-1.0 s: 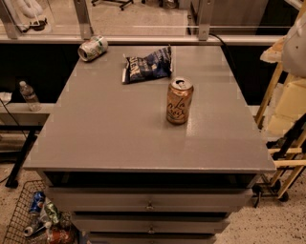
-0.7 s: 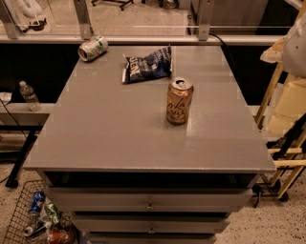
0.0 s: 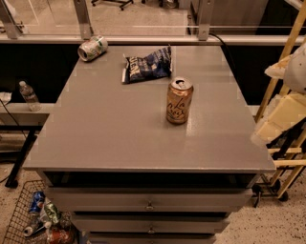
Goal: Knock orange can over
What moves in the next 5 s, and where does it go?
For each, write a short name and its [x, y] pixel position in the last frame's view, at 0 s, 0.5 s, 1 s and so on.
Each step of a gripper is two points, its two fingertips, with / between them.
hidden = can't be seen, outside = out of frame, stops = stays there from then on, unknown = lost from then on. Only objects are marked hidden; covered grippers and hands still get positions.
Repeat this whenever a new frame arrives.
orange soda can: [179, 101] [179, 101] [179, 101] [179, 101] [179, 101] [179, 101] [178, 102] [179, 102] [185, 97] [185, 103] [187, 107]
robot gripper: [255, 141]/[266, 72] [224, 128]/[248, 77] [205, 117]/[232, 71] [190, 112]/[216, 67] [181, 113]/[202, 69] [171, 113]/[189, 72] [168, 108]/[180, 78] [169, 103]/[176, 83] [175, 103]/[175, 82] [177, 116]/[171, 91] [179, 125]/[169, 99]

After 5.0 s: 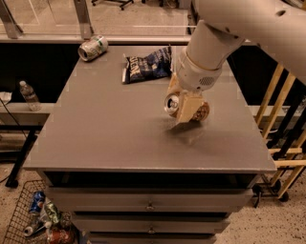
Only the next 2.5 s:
orange soda can: [187, 107] [182, 112] [180, 113] [179, 113] [179, 113] [175, 115]
robot gripper: [179, 125]/[169, 99] [176, 132]/[162, 107] [175, 134]/[160, 109] [175, 134]/[159, 108] [175, 136]/[157, 108] [187, 140]/[153, 97]

